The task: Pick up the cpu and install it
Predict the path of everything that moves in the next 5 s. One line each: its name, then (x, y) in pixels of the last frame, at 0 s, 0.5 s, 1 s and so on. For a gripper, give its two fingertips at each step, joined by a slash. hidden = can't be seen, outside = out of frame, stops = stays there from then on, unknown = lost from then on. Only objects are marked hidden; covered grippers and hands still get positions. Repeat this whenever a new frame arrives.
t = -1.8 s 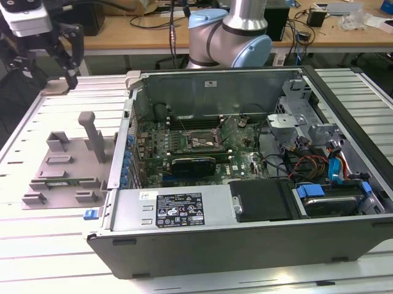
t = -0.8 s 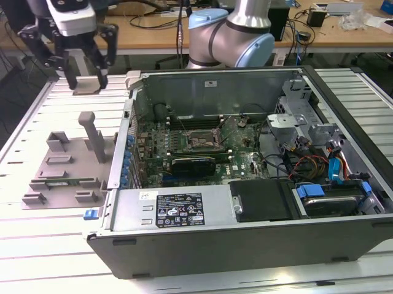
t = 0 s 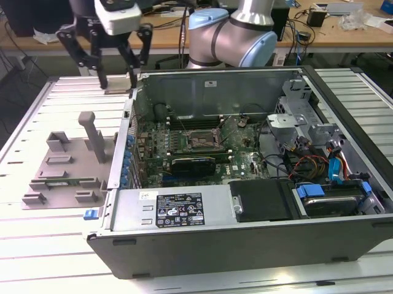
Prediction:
square silver CPU: (118, 86) (132, 85) (146, 85) (160, 85) (172, 84) (182, 84) (192, 84) (193, 87) (193, 90) (193, 93) (193, 96)
gripper: (136, 85)/(110, 86) (150, 85)/(125, 86) (163, 85)/(138, 86) (177, 85)/(152, 86) (190, 85)/(165, 85) (202, 85)/(177, 85) (206, 85)/(181, 85) (206, 87)/(181, 88) (206, 93)/(182, 93) (206, 96)/(182, 96) (206, 97)/(183, 97)

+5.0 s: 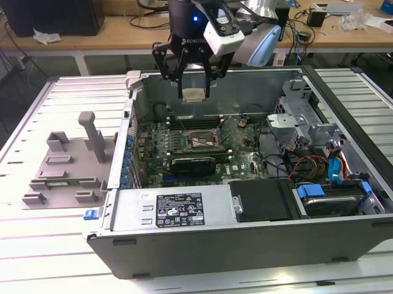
square silver CPU: (193, 96) (197, 100) (200, 104) (201, 107) (201, 110) (201, 112) (201, 115) (201, 118) stops
gripper: (206, 97)/(183, 97) (207, 101)/(185, 101) (211, 105)/(190, 105) (212, 108)/(191, 108) (212, 111)/(192, 112) (211, 115)/(191, 116) (210, 117)/(191, 118) (210, 118)/(191, 119) stops

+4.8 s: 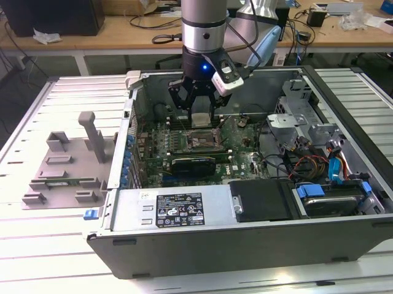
gripper: (210, 120)/(191, 121) (210, 120)/(192, 121) (210, 121)/(192, 120) (210, 122)/(192, 119) (210, 123)/(192, 118) (210, 124)/(193, 118) (209, 125)/(193, 117) (208, 125)/(194, 117) (207, 126)/(195, 116) stops

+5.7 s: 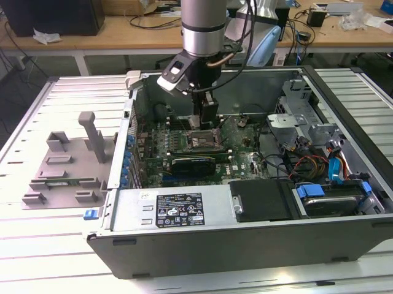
square silver CPU: (200, 123) (200, 123) (201, 123) (202, 124) (203, 124) (203, 126) (203, 127) (203, 130) (203, 132) stops
gripper: (203, 129)/(199, 117) (202, 130)/(200, 118) (204, 131)/(202, 118) (206, 131)/(203, 119) (206, 132)/(203, 120) (206, 134)/(203, 122) (206, 135)/(203, 123) (205, 137)/(203, 125) (205, 139)/(203, 127) stops

